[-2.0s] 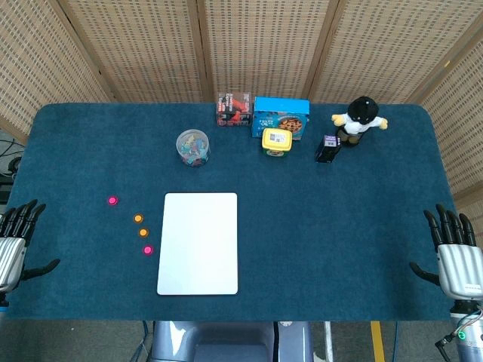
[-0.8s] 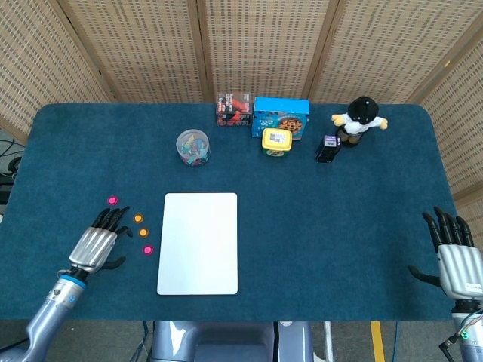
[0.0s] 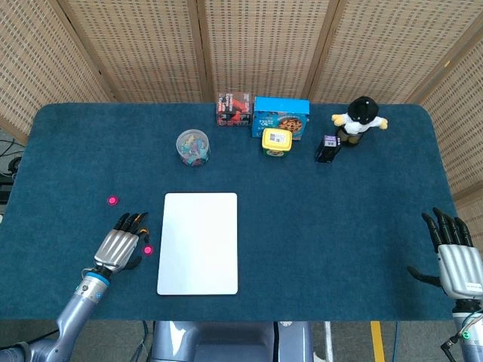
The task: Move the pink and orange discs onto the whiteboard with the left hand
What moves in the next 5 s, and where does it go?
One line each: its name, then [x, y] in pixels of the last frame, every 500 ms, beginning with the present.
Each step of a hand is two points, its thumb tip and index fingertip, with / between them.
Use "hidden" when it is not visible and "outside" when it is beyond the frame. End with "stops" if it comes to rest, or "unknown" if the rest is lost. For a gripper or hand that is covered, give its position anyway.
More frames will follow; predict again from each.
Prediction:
pink disc: [148, 250] [148, 250] [149, 249] [146, 244] [163, 215] [173, 210] stops
orange disc: [138, 218] hidden [138, 218] [138, 218] hidden hidden [138, 218] [138, 218] [138, 218] [138, 218] [154, 223]
left robot hand: [141, 256]/[146, 241] [146, 256]/[150, 243] [148, 254]/[151, 244] [146, 250]/[149, 238] [163, 221]/[168, 209] [160, 220]/[168, 195] [144, 223]/[152, 201] [137, 223]/[142, 210] [137, 224]/[141, 212] [137, 224]/[139, 212] [152, 229]/[155, 218]

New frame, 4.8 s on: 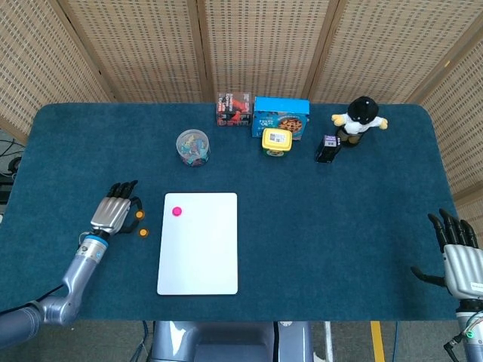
orange disc: [140, 214] [175, 236] [197, 253] [197, 258] stops
orange disc: [143, 232] [143, 232] [143, 232] hidden [143, 232] [143, 232] [143, 232] [142, 234] [160, 242] [172, 253] [173, 257]
left robot hand: [138, 220]/[140, 209] [172, 242]/[177, 231] [185, 254]/[195, 236] [157, 249]/[170, 224] [133, 243]/[141, 223] [138, 240]/[144, 224] [142, 239]/[145, 227] [141, 240]/[143, 229] [158, 248]/[163, 236] [170, 259]/[176, 248] [171, 262]/[177, 252]

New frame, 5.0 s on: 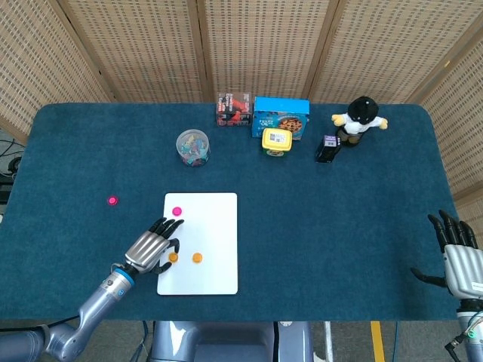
pink disc: [112, 200] hidden hidden [112, 200] [112, 200] [111, 201] [115, 199] [159, 199] [185, 205] [193, 211] [194, 212]
left robot hand: [171, 262]/[177, 252] [148, 243]/[155, 223] [121, 223]/[128, 200] [104, 209]/[108, 192] [110, 207]/[113, 194] [112, 208]/[113, 196] [116, 205]/[118, 194] [159, 205]/[162, 194] [185, 211]/[189, 201] [193, 217]/[197, 207] [194, 218]/[198, 209]

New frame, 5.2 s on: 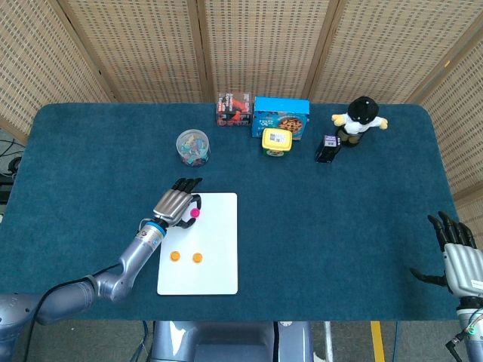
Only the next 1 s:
left robot hand: [195, 219]/[198, 209] [195, 218]/[202, 203] [167, 222]/[174, 181]

